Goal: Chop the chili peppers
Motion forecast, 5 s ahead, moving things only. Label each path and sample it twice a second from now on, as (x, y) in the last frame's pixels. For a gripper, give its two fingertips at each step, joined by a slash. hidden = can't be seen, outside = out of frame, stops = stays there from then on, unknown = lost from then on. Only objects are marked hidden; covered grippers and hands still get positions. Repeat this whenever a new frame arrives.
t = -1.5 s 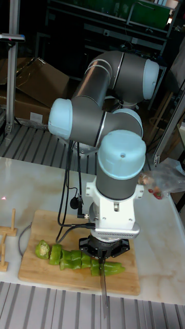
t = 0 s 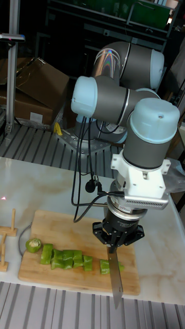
cleaver knife: (114, 265) (116, 268) (117, 271) (117, 272) (117, 272) (117, 272) (117, 273) (116, 274) (116, 276) stops
black two-finger gripper: (111, 252)/(114, 253) (112, 255)/(116, 255) (114, 257)/(117, 258) (114, 258)/(117, 258) (114, 258)/(117, 258) (114, 258)/(117, 259) (114, 259)/(117, 259) (114, 260)/(117, 261) (113, 262)/(116, 263) stops

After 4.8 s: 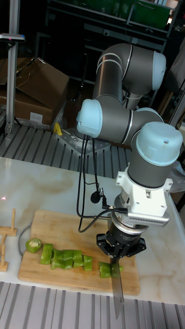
cleaver knife: (116, 277) (114, 274) (112, 272) (110, 269) (109, 270) (109, 271) (108, 272) (108, 274) (108, 276) (108, 278) (107, 279)
green pepper chunk: (105, 270) (103, 268) (101, 265) (99, 263) (99, 263) (99, 264) (98, 264) (98, 266) (98, 268) (98, 270) (98, 271)
green pepper tip: (117, 269) (115, 267) (113, 265) (111, 263) (111, 263) (110, 263) (110, 264) (110, 265) (110, 267) (111, 270) (111, 270)
black two-finger gripper: (113, 263)/(116, 263) (111, 260)/(114, 261) (109, 258)/(112, 259) (107, 256)/(110, 257) (107, 257)/(110, 257) (106, 258)/(109, 258) (105, 259)/(109, 259) (105, 260)/(108, 261) (105, 262)/(108, 263) (105, 265)/(108, 265) (105, 265)/(108, 266)

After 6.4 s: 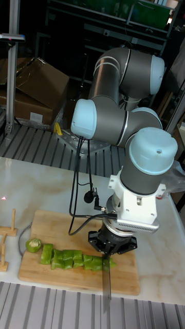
cleaver knife: (106, 272) (107, 270) (108, 268) (111, 268) (118, 276) (123, 285) (125, 295) (123, 295) (121, 294) (122, 293) (124, 292)
green pepper tip: (109, 264) (111, 268) (112, 271) (114, 274) (113, 274) (113, 274) (113, 274) (113, 272) (112, 269) (112, 267) (112, 266)
black two-finger gripper: (104, 258)/(107, 258) (105, 257)/(108, 257) (106, 255)/(110, 256) (109, 256)/(112, 256) (115, 263)/(119, 264) (121, 272)/(124, 272) (122, 283)/(125, 284) (120, 282)/(123, 283) (118, 282)/(121, 282) (119, 281)/(123, 281) (121, 279)/(124, 280)

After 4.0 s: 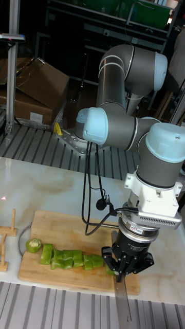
cleaver knife: (121, 294) (122, 293) (124, 292) (126, 290) (123, 285) (123, 287) (120, 286) (116, 279) (108, 266) (97, 243) (90, 230)
green pepper tip: (112, 269) (112, 267) (112, 266) (112, 266) (110, 265) stops
black two-finger gripper: (118, 282)/(121, 282) (119, 281)/(123, 281) (121, 279)/(124, 280) (123, 278)/(127, 278) (120, 272)/(123, 273) (120, 274)/(123, 275) (117, 273)/(121, 274) (113, 266)/(116, 266) (106, 253)/(109, 254) (95, 232)/(99, 232) (89, 219)/(92, 220)

